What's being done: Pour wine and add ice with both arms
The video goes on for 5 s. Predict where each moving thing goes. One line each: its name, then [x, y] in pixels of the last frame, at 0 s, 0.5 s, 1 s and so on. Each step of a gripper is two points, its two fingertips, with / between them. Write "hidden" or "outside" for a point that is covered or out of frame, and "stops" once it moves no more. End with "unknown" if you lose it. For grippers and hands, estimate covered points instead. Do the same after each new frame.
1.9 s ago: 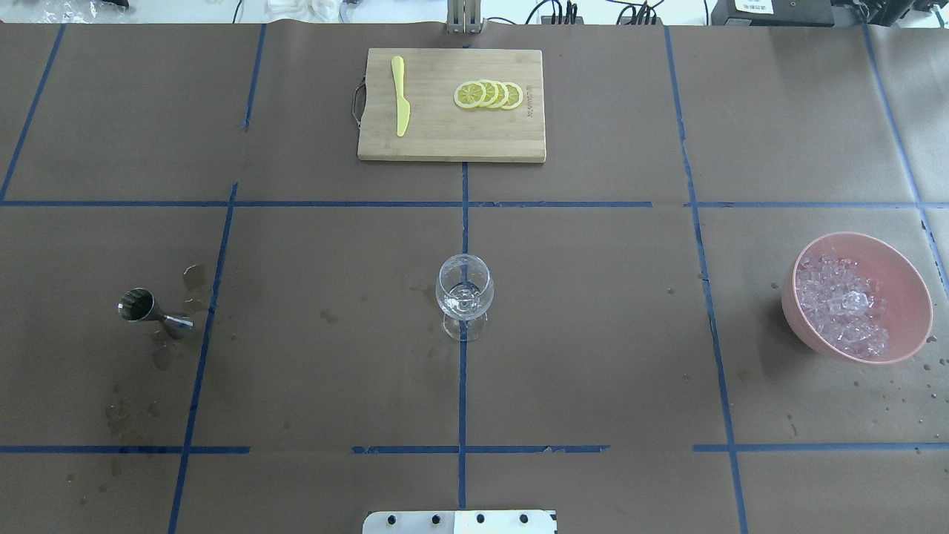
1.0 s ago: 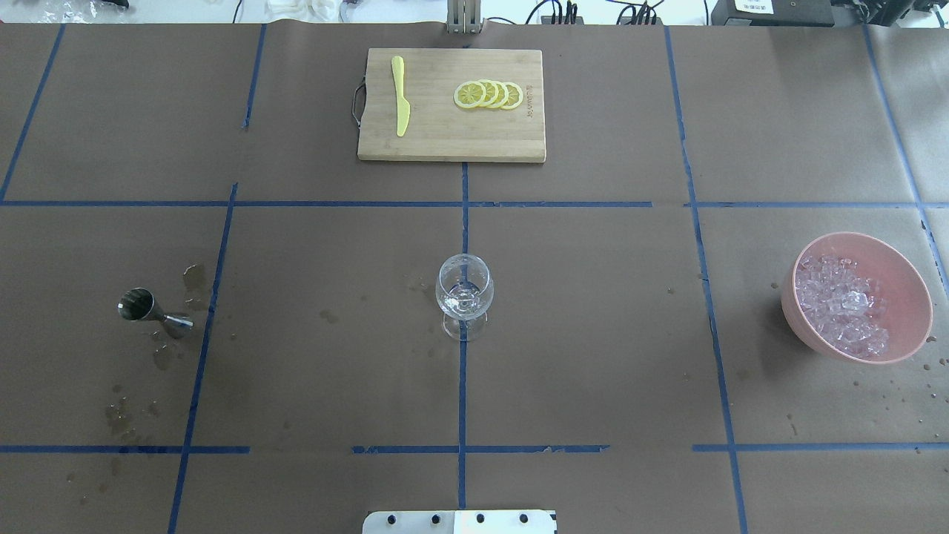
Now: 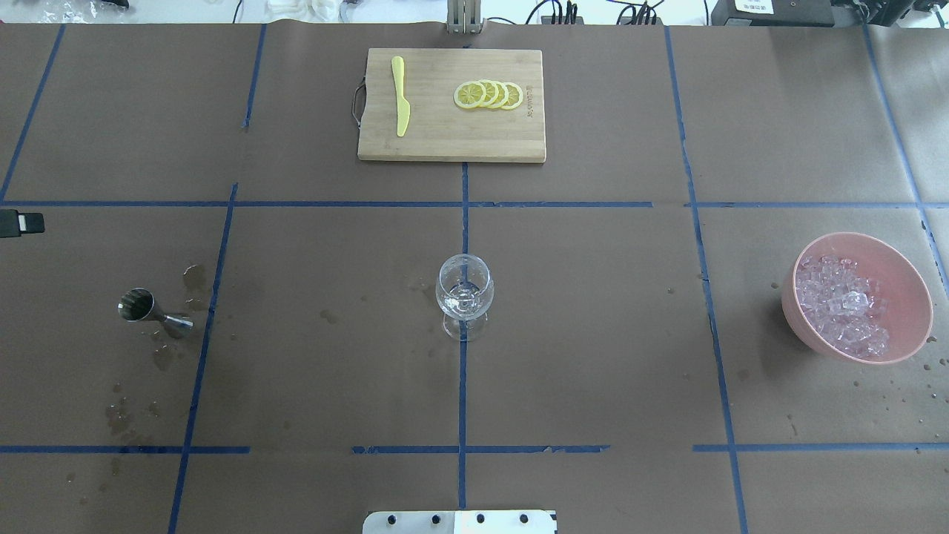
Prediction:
steel jigger: [154, 311] [154, 311] [154, 311] [154, 311] [154, 311] [154, 311] [154, 311] [154, 311] [151, 308] [146, 296] [145, 277]
robot's left gripper: outside/[41, 226] [41, 284]/[102, 277] [77, 323]/[139, 316] [95, 335]/[155, 328] [107, 324]/[167, 319] [134, 317]/[188, 313] [139, 316]/[181, 312] [144, 312]/[178, 309] [154, 307]/[169, 305] [153, 297]/[167, 295] [153, 276]/[167, 276]
robot's right gripper: outside outside outside outside outside outside outside outside outside outside [934, 177]/outside

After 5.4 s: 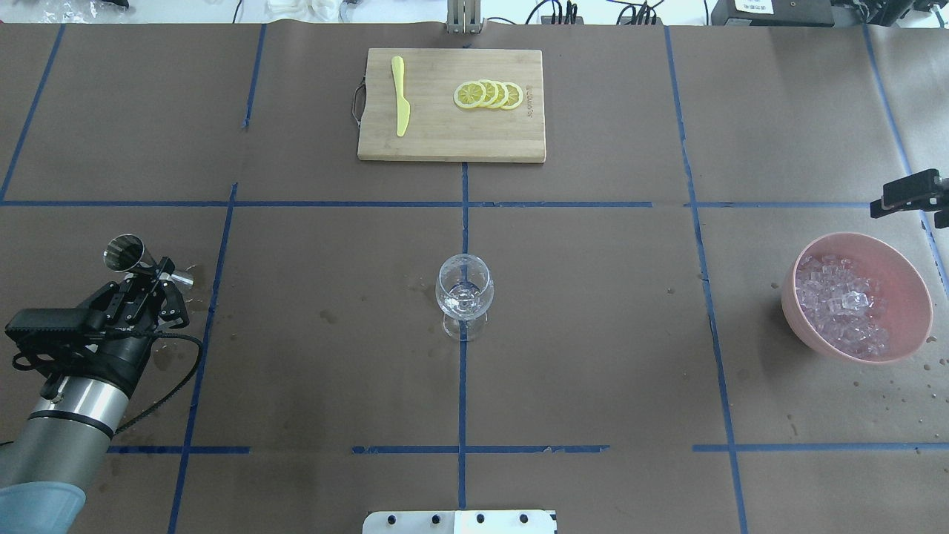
steel jigger: [144, 263] [191, 236] [238, 210] [323, 203] [372, 213] [396, 230] [416, 244] [423, 246] [420, 245] [411, 240] [405, 234]
robot's left gripper: [153, 259]/[168, 259] [154, 229]/[170, 231] [237, 204]/[253, 208] [338, 196]/[355, 201] [371, 213]/[388, 218] [389, 228]/[405, 235] [405, 235]/[418, 245] [410, 234]/[420, 244] [410, 228]/[418, 239] [402, 220]/[409, 231] [399, 212]/[403, 223]
robot's right gripper: [873, 212]/[933, 221] [861, 250]/[918, 260] [862, 275]/[919, 286] [858, 285]/[916, 296] [845, 293]/[903, 303] [840, 295]/[898, 305] stops

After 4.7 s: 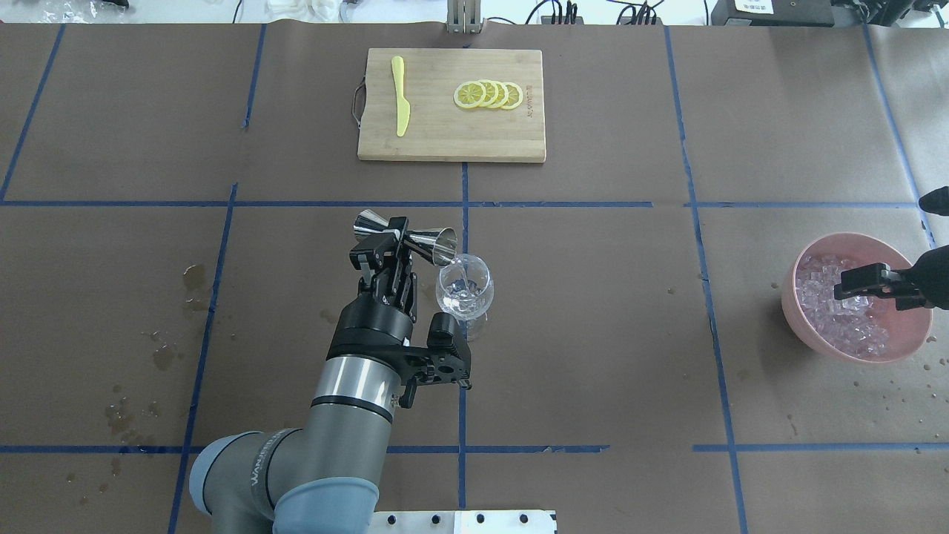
steel jigger: [408, 237] [404, 235] [411, 248] [411, 248] [404, 241] [388, 234] [360, 228] [326, 219] [300, 217] [272, 217] [225, 231]
robot's left gripper: [400, 217]/[406, 228] [400, 214]/[403, 224] [407, 228]/[408, 239] [406, 228]/[408, 239] [400, 220]/[403, 231] [382, 212]/[388, 223] [356, 204]/[363, 215] [319, 196]/[326, 207] [292, 196]/[301, 206] [266, 196]/[275, 206] [212, 211]/[224, 220]
robot's right gripper: [837, 294]/[894, 303] [836, 293]/[894, 303] [836, 293]/[894, 303] [835, 292]/[893, 302] [836, 294]/[894, 303] [835, 293]/[892, 302] [835, 294]/[893, 303] [835, 298]/[887, 306] [841, 302]/[867, 306] [845, 303]/[862, 306] [850, 284]/[867, 287]

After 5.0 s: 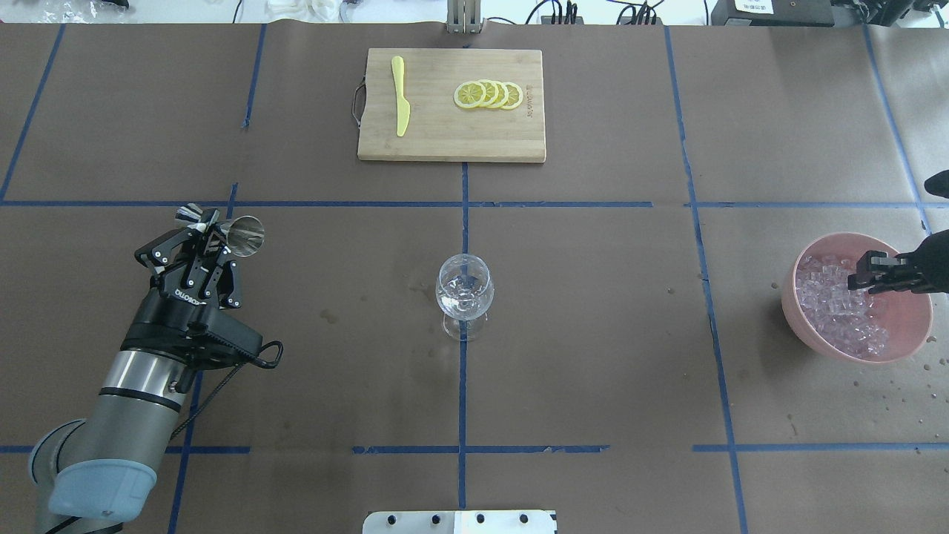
steel jigger: [227, 230] [190, 246] [176, 259] [169, 267] [171, 271] [174, 275] [176, 279] stops
clear ice cube: [859, 289] [857, 275] [854, 261] [853, 241] [849, 236] [846, 232] [831, 220] [803, 200] [766, 190] [690, 178] [582, 194]
robot's left gripper: [214, 210]/[226, 220] [180, 230]/[195, 238] [179, 252]/[194, 255] [176, 262]/[190, 263] [173, 267]/[186, 269] [178, 273]/[191, 274] [174, 275]/[197, 277] [148, 283]/[204, 290] [154, 303]/[208, 314] [158, 331]/[213, 344] [132, 355]/[189, 368]
robot's right gripper: [850, 285]/[866, 288] [847, 269]/[864, 272] [845, 254]/[862, 258] [844, 233]/[861, 237] [841, 227]/[857, 231] [836, 223]/[852, 226] [832, 219]/[849, 222] [796, 192]/[812, 197] [753, 182]/[769, 187] [674, 172]/[690, 178] [564, 189]/[582, 195]

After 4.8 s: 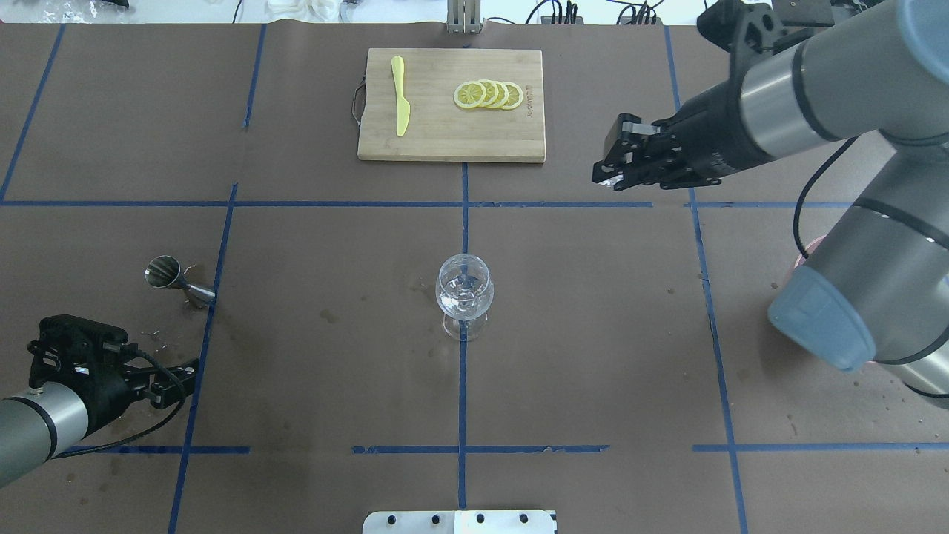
clear ice cube: [609, 181] [527, 224] [479, 264] [465, 279] [464, 290] stops
robot's left gripper: [141, 349]/[197, 363] [107, 348]/[168, 357] [95, 315]/[159, 324] [83, 285]/[150, 295] [48, 241]/[121, 256] [0, 151]/[77, 176] outside outside outside outside outside
robot's right gripper: [597, 177]/[614, 183] [510, 222]/[529, 227] [473, 263]/[492, 266] [457, 272]/[476, 275] [439, 260]/[504, 272] [484, 233]/[552, 245] [611, 182]/[674, 184] [762, 167]/[824, 156] [911, 177]/outside outside outside

